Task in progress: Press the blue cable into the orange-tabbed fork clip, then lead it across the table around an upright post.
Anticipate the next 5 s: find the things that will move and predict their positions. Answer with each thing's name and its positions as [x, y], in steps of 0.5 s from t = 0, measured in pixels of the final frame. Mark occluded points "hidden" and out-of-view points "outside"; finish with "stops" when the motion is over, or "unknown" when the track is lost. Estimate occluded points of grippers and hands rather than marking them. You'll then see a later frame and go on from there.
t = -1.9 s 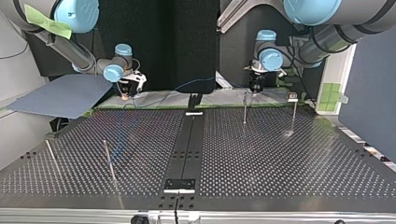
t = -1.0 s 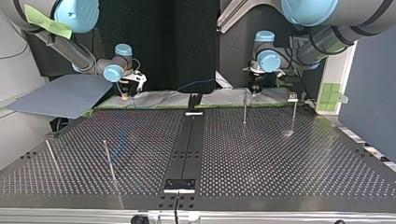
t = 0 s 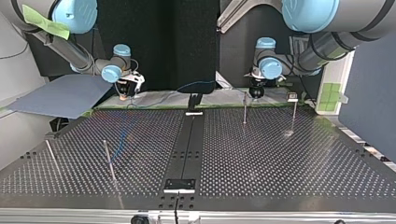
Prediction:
robot's left gripper: [255, 101] [256, 103] [257, 105] [259, 108] [262, 109] [260, 113] [261, 108] [257, 103] [256, 99] [252, 99] [255, 100]

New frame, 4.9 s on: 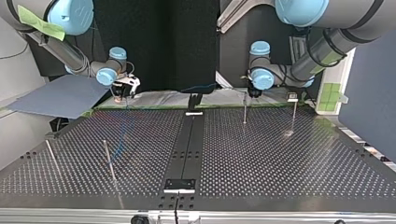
blue cable: [166, 101] [168, 102] [170, 103] [171, 101] [175, 101] [180, 104] [187, 108] [189, 108] [193, 109] [197, 109] [201, 110]
robot's left gripper: [254, 99] [255, 103] [265, 106] [262, 109] [263, 117] [263, 126] [265, 131] [271, 134] [280, 135] [290, 134] [299, 134]

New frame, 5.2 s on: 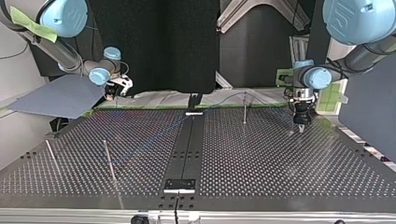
blue cable: [202, 110] [201, 111] [195, 110] [188, 108] stops
robot's left gripper: [303, 132] [307, 133] [295, 135] [273, 129] [268, 115] [267, 101] [258, 90] [250, 89] stops

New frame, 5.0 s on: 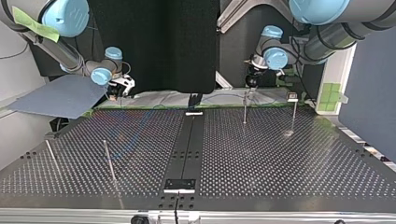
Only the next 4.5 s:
robot's left gripper: [249, 90] [251, 86] [243, 74] [236, 58] [232, 54] [221, 65] [215, 58] stops

